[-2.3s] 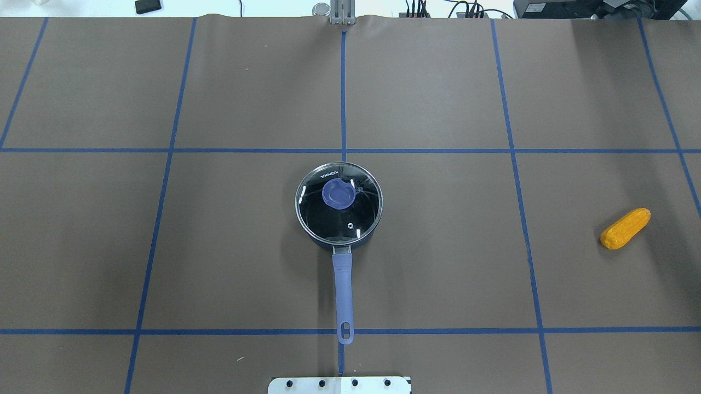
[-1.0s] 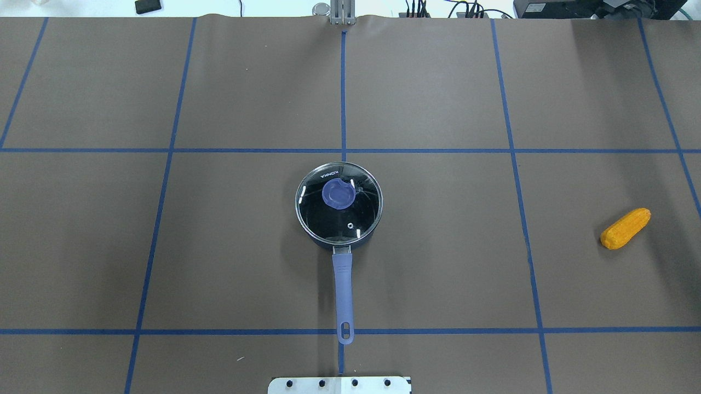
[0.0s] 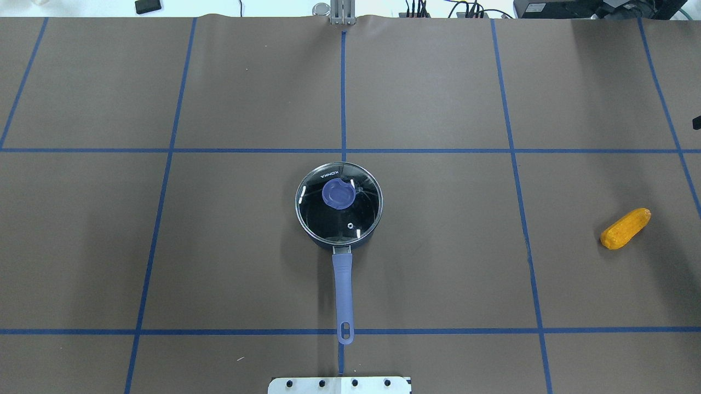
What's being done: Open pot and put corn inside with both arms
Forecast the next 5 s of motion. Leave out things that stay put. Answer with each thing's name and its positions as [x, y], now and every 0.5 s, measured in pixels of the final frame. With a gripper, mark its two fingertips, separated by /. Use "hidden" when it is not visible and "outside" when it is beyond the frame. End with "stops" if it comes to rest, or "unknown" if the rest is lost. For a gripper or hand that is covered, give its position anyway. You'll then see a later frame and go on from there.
robot's left gripper: outside outside [58, 92]/[103, 88] [163, 124]/[210, 115] [227, 147]/[276, 137] [271, 157]/[320, 148] [304, 167]/[353, 159] [313, 169]/[360, 163] [314, 174]/[359, 168] [313, 183]/[358, 178] [316, 199]/[360, 194]
robot's right gripper: [694, 127]/outside [676, 146]/outside [659, 164]/outside [639, 181]/[682, 191] [638, 205]/[680, 215] [634, 209]/[676, 219] [625, 201]/[667, 212] [618, 201]/[660, 212] stops

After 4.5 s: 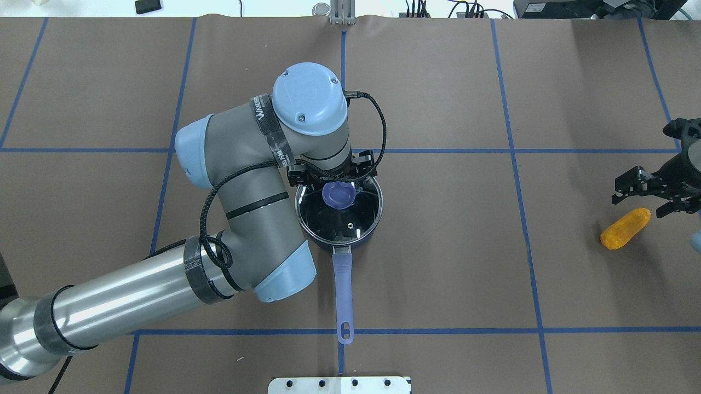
glass lid with blue knob: [338, 202] [338, 202] [338, 202] [338, 202] [320, 194] [254, 168] [194, 151] [160, 148] [114, 150] [95, 151] [98, 158]
yellow corn cob: [625, 229] [625, 229] [625, 229] [625, 229] [625, 229] [625, 229] [623, 228] [619, 228] [615, 228] [611, 225] [607, 218]
robot's left gripper: [314, 184]/[359, 179] [316, 199]/[360, 195] [322, 200]/[358, 197] [325, 200]/[356, 197] [308, 191]/[342, 189] [234, 161]/[269, 163] [171, 141]/[206, 146] [136, 137]/[170, 145] [91, 138]/[124, 149] [72, 140]/[101, 152] [77, 148]/[103, 159]
robot's right gripper: [615, 202]/[656, 214] [615, 202]/[656, 214] [615, 202]/[657, 214] [615, 202]/[657, 214] [613, 199]/[655, 212] [618, 202]/[659, 215] [608, 208]/[646, 223] [606, 209]/[642, 223] [609, 210]/[633, 219] [605, 206]/[625, 214] [604, 200]/[617, 206]

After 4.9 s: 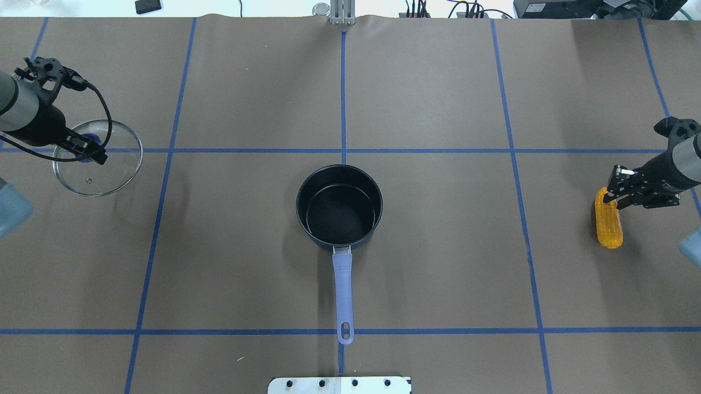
glass lid with blue knob: [98, 158] [99, 158] [99, 159] [99, 159] [97, 161] [95, 165] [92, 171] [89, 175] stops
yellow corn cob: [608, 218] [600, 216] [594, 215] [593, 217] [586, 215] [576, 189] [548, 172] [515, 161] [493, 164] [456, 174] [411, 200]
robot's left gripper: [77, 148]/[103, 159] [79, 149]/[105, 160] [78, 149]/[104, 160] [78, 149]/[104, 160] [77, 150]/[103, 161] [75, 154]/[100, 165] [71, 163]/[95, 174] [69, 166]/[93, 177] [71, 166]/[95, 177] [63, 159]/[95, 172] [45, 140]/[79, 150]
robot's right gripper: [604, 200]/[618, 206] [601, 197]/[622, 205] [592, 195]/[621, 207] [577, 200]/[603, 211] [577, 202]/[591, 208] [569, 174]/[584, 182] [539, 149]/[555, 158] [508, 147]/[523, 156] [490, 150]/[504, 161] [454, 158]/[469, 170] [409, 186]/[425, 197]

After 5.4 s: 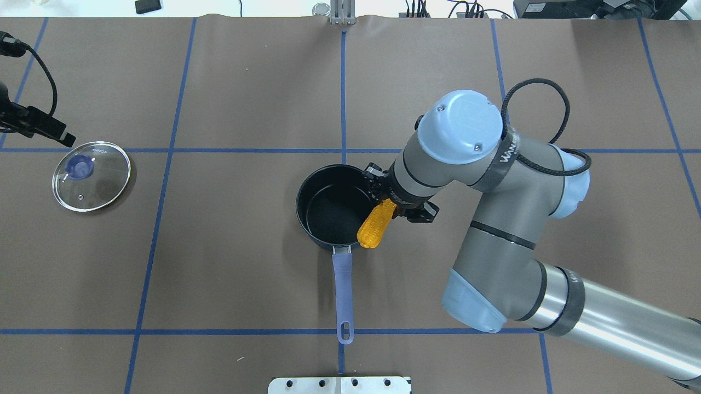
yellow corn cob: [377, 223] [347, 219] stops
robot's left gripper: [35, 133]/[71, 142] [29, 131]/[66, 141] [24, 134]/[60, 145] [21, 133]/[58, 145] outside/[22, 134] outside outside outside outside outside outside
robot's right gripper: [378, 204]/[393, 215] [349, 201]/[364, 211] [343, 197]/[357, 207] [339, 180]/[373, 202] [401, 115]/[442, 134] [498, 91]/[542, 103] [619, 85]/[664, 92] outside outside outside outside

